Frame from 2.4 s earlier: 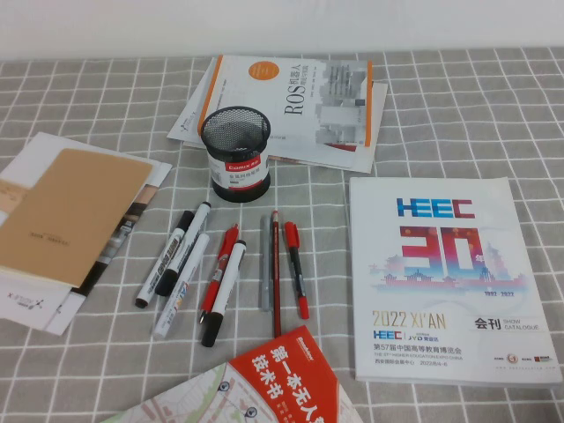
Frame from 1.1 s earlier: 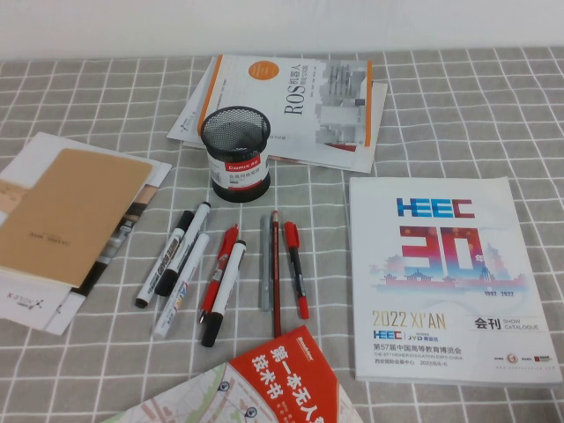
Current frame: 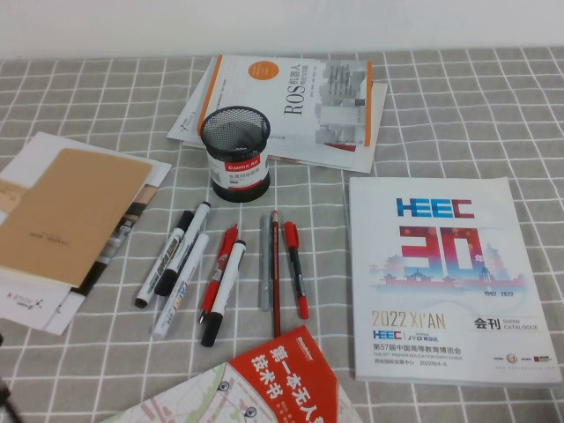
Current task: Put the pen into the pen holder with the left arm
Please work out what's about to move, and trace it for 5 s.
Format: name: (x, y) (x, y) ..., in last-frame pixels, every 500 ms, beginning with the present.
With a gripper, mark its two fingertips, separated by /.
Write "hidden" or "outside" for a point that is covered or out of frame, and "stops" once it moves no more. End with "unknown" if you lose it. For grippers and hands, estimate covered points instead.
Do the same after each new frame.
white marker with black cap: (164, 259) (164, 259) (164, 259) (164, 259) (164, 259) (163, 259) (157, 258) (155, 227) (174, 156) (197, 105) (206, 103)
white marker with black cap: (183, 249) (183, 249) (183, 249) (183, 249) (183, 249) (185, 249) (182, 248) (175, 246) stops
robot's left gripper: outside (67, 289)/(67, 289) (140, 244)/(140, 244) (160, 258)/(160, 258) (142, 260)/(161, 265) (155, 239)/(175, 243) (150, 248)/(169, 253) (150, 254)/(157, 256) (162, 123)/(171, 126) (196, 99)/(206, 102) (203, 98)/(212, 102)

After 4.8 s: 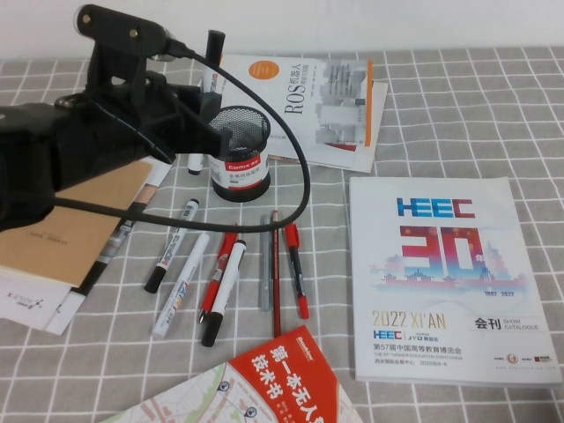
white marker with black cap: (205, 103) (206, 103) (206, 95) (205, 86) (204, 78) (212, 98) (220, 119) (229, 136) (238, 138) stops
robot's left gripper: (202, 98)/(212, 101) (204, 99)/(213, 102) (195, 124)/(205, 127) (213, 78)/(223, 81) (201, 73)/(210, 74) (212, 93)/(220, 94) (213, 100)/(222, 102) (195, 96)/(213, 98) (115, 12)/(116, 12) outside outside

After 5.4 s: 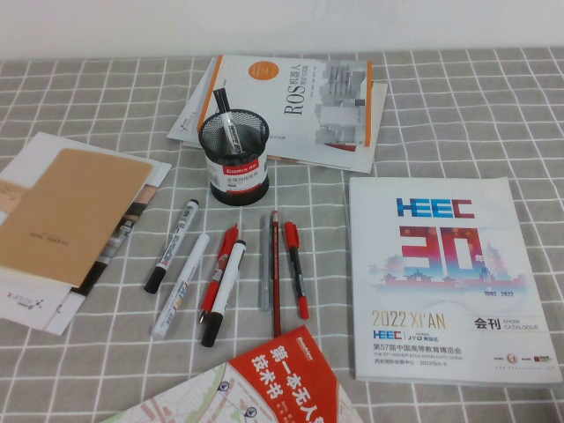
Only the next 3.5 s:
robot's left gripper: outside outside outside (1, 405)/(2, 405) stops

